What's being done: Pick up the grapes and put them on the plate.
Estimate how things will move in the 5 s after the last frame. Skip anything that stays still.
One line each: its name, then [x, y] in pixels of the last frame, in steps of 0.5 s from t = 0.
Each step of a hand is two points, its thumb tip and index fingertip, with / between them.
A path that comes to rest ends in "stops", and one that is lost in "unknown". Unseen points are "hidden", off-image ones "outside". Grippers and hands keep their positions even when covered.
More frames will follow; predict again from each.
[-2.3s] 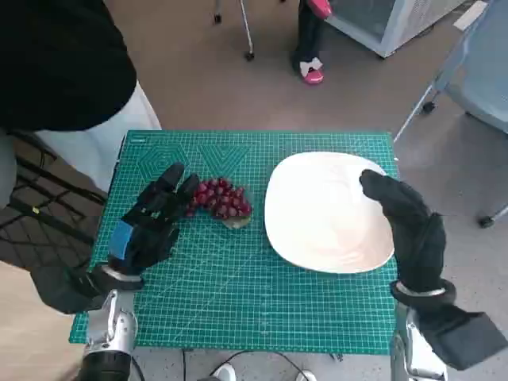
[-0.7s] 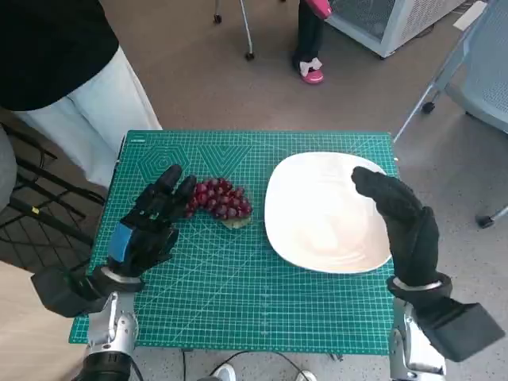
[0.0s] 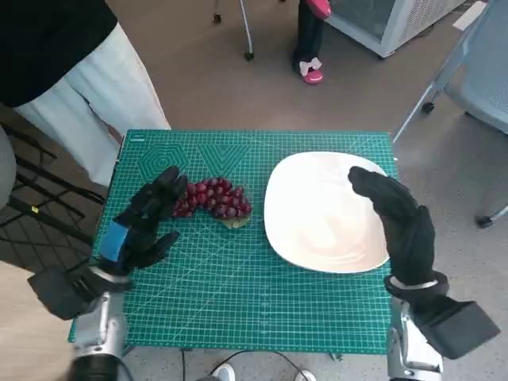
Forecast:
left robot hand: [177, 234]/[185, 178] [186, 233]/[195, 166] [200, 227]/[211, 157] [213, 220]/[224, 158] [218, 219]/[228, 164] [221, 218]/[230, 170] [222, 216]/[232, 176] [222, 212]/[234, 182] [222, 208]/[235, 188] stops
right robot hand: [422, 208]/[352, 171] [421, 206]/[350, 169] [420, 204]/[349, 168] [422, 203]/[351, 167] [426, 204]/[355, 167] [428, 205]/[357, 167] [428, 206]/[357, 168] [427, 206]/[357, 168] [428, 206]/[358, 168] [430, 203]/[359, 166] [430, 202]/[360, 165]

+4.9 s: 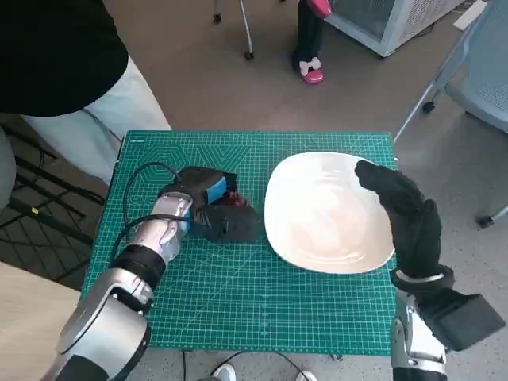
bunch of red grapes: [217, 202] [220, 194] [223, 185] [225, 177] [227, 174] [229, 175] [257, 177] [290, 177] [323, 176] [337, 179] [336, 183]
left robot hand: [222, 206]/[233, 190] [224, 196]/[237, 178] [226, 186]/[241, 167] [229, 176]/[245, 156] [225, 169]/[244, 148] [228, 171]/[248, 149] [254, 171]/[274, 149] [289, 171]/[311, 151] [325, 171]/[349, 153] [340, 174]/[365, 157] [338, 179]/[364, 161]
right robot hand: [430, 202]/[360, 165] [431, 201]/[360, 164] [432, 201]/[361, 164] [433, 200]/[361, 163] [432, 199]/[360, 163] [433, 199]/[360, 163] [439, 199]/[365, 161] [454, 208]/[380, 165] [468, 217]/[396, 169] [475, 226]/[405, 174] [476, 229]/[408, 176]

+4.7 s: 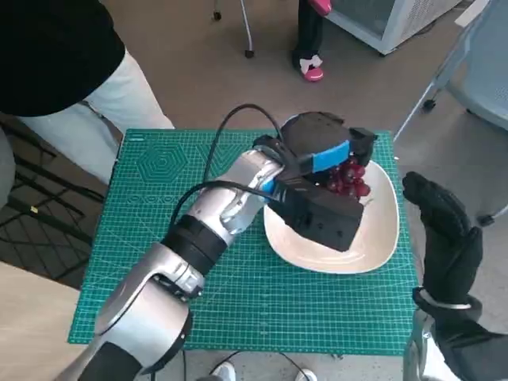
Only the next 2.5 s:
bunch of red grapes: [338, 181] [334, 184] [335, 203] stops
left robot hand: [341, 176]/[367, 160] [335, 180]/[363, 161] [329, 190]/[357, 126] [281, 184]/[304, 125] [234, 178]/[251, 124] [196, 173]/[209, 124]
right robot hand: [476, 229]/[407, 176] [475, 229]/[408, 175] [464, 223]/[398, 172] [456, 218]/[387, 170] [448, 212]/[377, 168] [442, 208]/[368, 166]

